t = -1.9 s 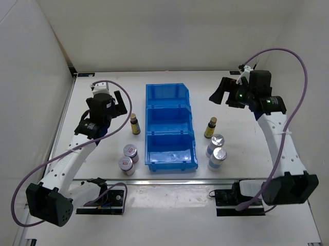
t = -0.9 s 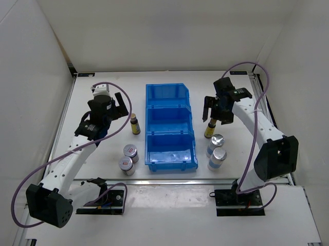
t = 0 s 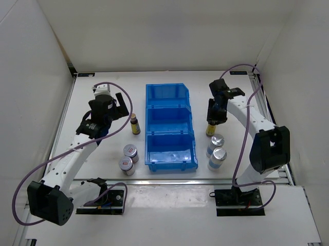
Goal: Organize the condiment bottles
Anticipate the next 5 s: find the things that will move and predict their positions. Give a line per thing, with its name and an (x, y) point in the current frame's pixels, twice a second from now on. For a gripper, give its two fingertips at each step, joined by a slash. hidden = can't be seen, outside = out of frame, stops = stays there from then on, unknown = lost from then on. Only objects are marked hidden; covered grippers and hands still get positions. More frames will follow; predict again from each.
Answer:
small yellow-label bottle: (212, 126) (205, 95) (183, 93) (180, 95) (179, 95) (179, 95) (179, 95) hidden (179, 95) stops
small yellow-label bottle: (135, 124) (135, 124) (135, 124) (135, 124) (135, 124) (134, 124) (134, 124) (135, 123) (134, 105) (148, 84) (156, 89)
robot's left gripper: (107, 111)/(125, 106) (108, 111)/(125, 107) (108, 112)/(125, 107) (110, 113)/(127, 109) (115, 115)/(131, 111) (122, 110)/(138, 107) (128, 116)/(140, 114) (132, 115)/(138, 115) (130, 99)/(136, 98) (143, 68)/(149, 67) (157, 88)/(163, 87)
robot's right gripper: (210, 122)/(217, 123) (203, 90)/(210, 91) (182, 88)/(188, 88) (178, 94)/(185, 95) (178, 85)/(195, 86) (177, 92)/(195, 91) (179, 104)/(197, 104) (178, 117)/(195, 116) (184, 119)/(203, 118) (198, 114)/(217, 117) (203, 112)/(221, 116)

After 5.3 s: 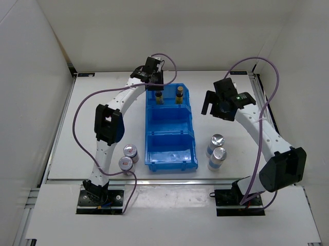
tall silver-lid shaker with blue label: (215, 146) (215, 146) (215, 146) (215, 146) (215, 145) (215, 144) (209, 127) (197, 111) (184, 115) (181, 116) (180, 116)
robot's left gripper: (157, 89)/(163, 89) (152, 89)/(167, 89) (143, 67)/(161, 67) (120, 84)/(138, 85) (116, 91)/(135, 91) (114, 95)/(132, 95) (111, 101)/(130, 101) (112, 103)/(130, 102) stops
robot's right gripper: (205, 113)/(223, 118) (204, 121)/(222, 125) (204, 123)/(222, 126) (206, 133)/(224, 135) (207, 138)/(223, 140) (209, 141)/(221, 141) (210, 119)/(223, 120) (190, 106)/(201, 107) (180, 110)/(190, 111) (174, 108)/(190, 107) (197, 108)/(217, 108)

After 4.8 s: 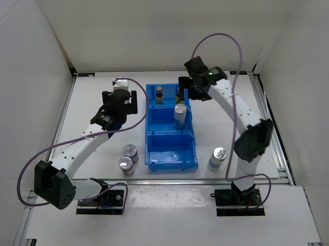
tall silver-lid shaker with blue label: (217, 158) (217, 158) (216, 159) (214, 156) (199, 116) (167, 103) (162, 114) (164, 116) (165, 117) (163, 117) (161, 117)
robot's left gripper: (113, 104)/(131, 103) (113, 104)/(131, 104) (113, 104)/(132, 104) (113, 104)/(132, 104) (113, 104)/(132, 104) (113, 104)/(131, 104) (113, 104)/(131, 104) (113, 105)/(131, 104) (113, 105)/(131, 104) (113, 105)/(131, 104) (119, 109)/(138, 109)
robot's right gripper: (183, 101)/(202, 100) (204, 137)/(224, 139) (206, 154)/(224, 159) (210, 152)/(223, 156) (200, 108)/(213, 111) (157, 104)/(168, 102) (159, 112)/(170, 110) (160, 114)/(171, 112) (162, 115)/(172, 113) (154, 108)/(170, 106) (169, 97)/(187, 93)

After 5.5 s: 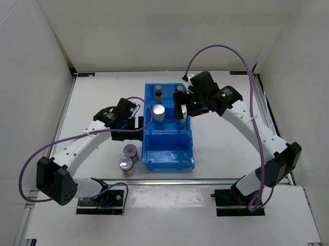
short jar with red-marked lid: (131, 153) (131, 153) (131, 153) (131, 153) (131, 153) (129, 151) (134, 121) (170, 133) (176, 145) (180, 151) (180, 150)
robot's left gripper: (124, 140)/(142, 140) (126, 146)/(143, 144) (118, 145)/(136, 142) (119, 151)/(136, 148) (120, 154)/(137, 152) (121, 150)/(135, 149) (125, 116)/(139, 115) (167, 128)/(181, 132) (173, 141)/(185, 146) (173, 143)/(188, 150) (126, 113)/(145, 113)
robot's right gripper: (174, 117)/(191, 112) (174, 117)/(191, 113) (174, 119)/(191, 114) (173, 119)/(190, 115) (172, 120)/(189, 116) (174, 119)/(190, 115) (186, 111)/(205, 108) (202, 102)/(223, 102) (211, 99)/(233, 101) stops

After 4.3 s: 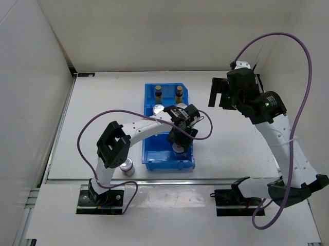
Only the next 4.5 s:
short jar with red-marked lid: (126, 166) (126, 166) (126, 166) (126, 166) (128, 163) (137, 138) (149, 142) (155, 147) stops
robot's left gripper: (175, 146)/(186, 151) (163, 116)/(181, 123) (111, 143)/(129, 138) (115, 169)/(133, 163) (122, 166)/(134, 161) (127, 132)/(141, 128) (147, 144)/(160, 145) (149, 147)/(162, 149) (148, 134)/(165, 137) (124, 111)/(144, 110)
robot's right gripper: (211, 99)/(233, 101) (212, 98)/(234, 100) (209, 99)/(231, 101) (207, 100)/(228, 102) (206, 101)/(227, 102) (207, 101)/(228, 103) (208, 101)/(229, 103) (207, 101)/(228, 103) (206, 103)/(226, 105) (206, 104)/(226, 105)

